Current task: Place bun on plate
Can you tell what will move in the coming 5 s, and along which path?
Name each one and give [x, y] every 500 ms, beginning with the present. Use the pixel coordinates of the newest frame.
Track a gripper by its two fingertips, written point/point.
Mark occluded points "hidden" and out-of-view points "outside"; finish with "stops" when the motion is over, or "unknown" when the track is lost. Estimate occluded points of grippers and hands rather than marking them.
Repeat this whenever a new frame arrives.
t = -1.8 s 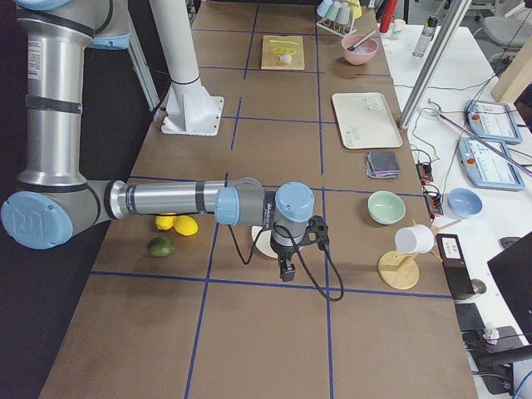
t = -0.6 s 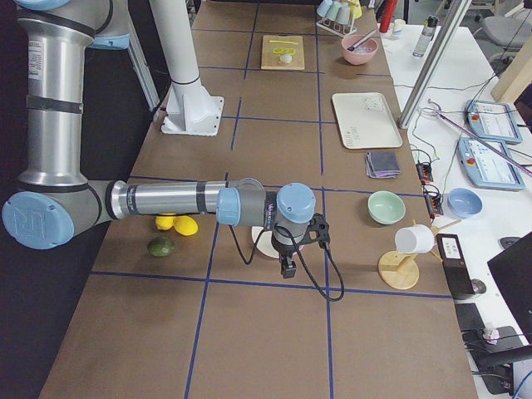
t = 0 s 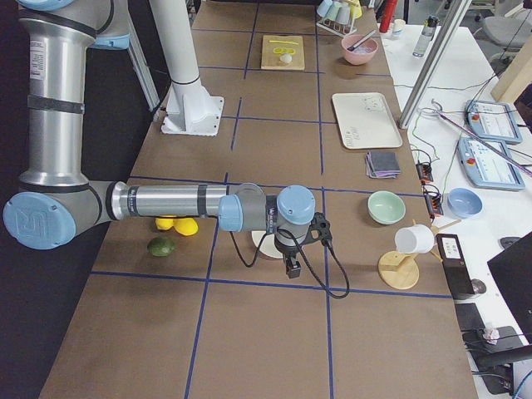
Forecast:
round cream plate: [278, 234] [278, 234] [278, 234] [278, 234] [278, 234] [279, 233] [286, 205] [293, 177] [294, 156] [294, 135] [295, 115]
robot's right gripper: [281, 244]/[289, 271] [287, 244]/[290, 271] [289, 240]/[289, 265] [288, 240]/[287, 265] [284, 240]/[283, 264] [282, 243]/[281, 260] [280, 248]/[280, 249] [294, 196]/[294, 197] [300, 141]/[300, 142] [292, 127]/[291, 128] [288, 131]/[288, 132]

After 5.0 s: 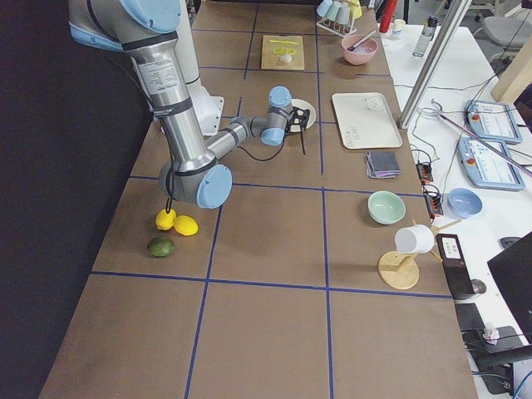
robot's left gripper: outside/[295, 2] outside/[295, 2] outside/[296, 4] [299, 16]/[295, 22] [294, 41]/[288, 48] [289, 52]/[282, 59] [286, 55]/[278, 62] [287, 57]/[279, 64] [285, 59]/[280, 64] [284, 61]/[282, 63] [288, 67]/[287, 68]
robot's right gripper: [288, 131]/[288, 132] [290, 127]/[287, 136] [296, 111]/[290, 129] [298, 126]/[292, 145] [298, 151]/[294, 174] [292, 166]/[291, 189] [292, 167]/[290, 190] stops

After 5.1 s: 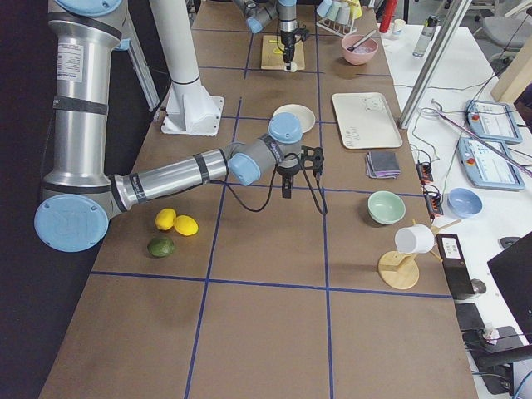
white bun: [291, 67] [283, 86] [287, 101] [292, 116] stops
robot's left gripper: [288, 70]/[287, 71] [281, 89]/[280, 91] [286, 109]/[285, 111] [293, 116]/[292, 119] [290, 120]/[289, 123] [289, 118]/[288, 124] [291, 108]/[289, 118] [291, 76]/[287, 85] [296, 39]/[289, 46] [304, 10]/[297, 15] outside/[296, 4]
robot's right gripper: [290, 171]/[288, 194] [290, 172]/[288, 195] [289, 172]/[288, 196] [289, 172]/[288, 195] [289, 172]/[288, 195] [289, 172]/[288, 195] [289, 173]/[287, 196] [289, 180]/[288, 204] [289, 201]/[291, 227] [284, 228]/[288, 256] [276, 243]/[283, 271]

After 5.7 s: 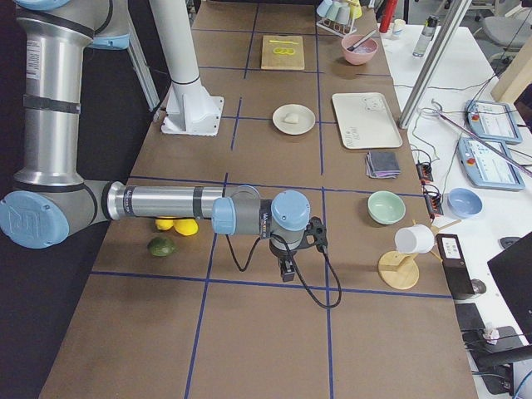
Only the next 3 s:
robot's left gripper: outside/[295, 0] outside outside outside outside outside outside

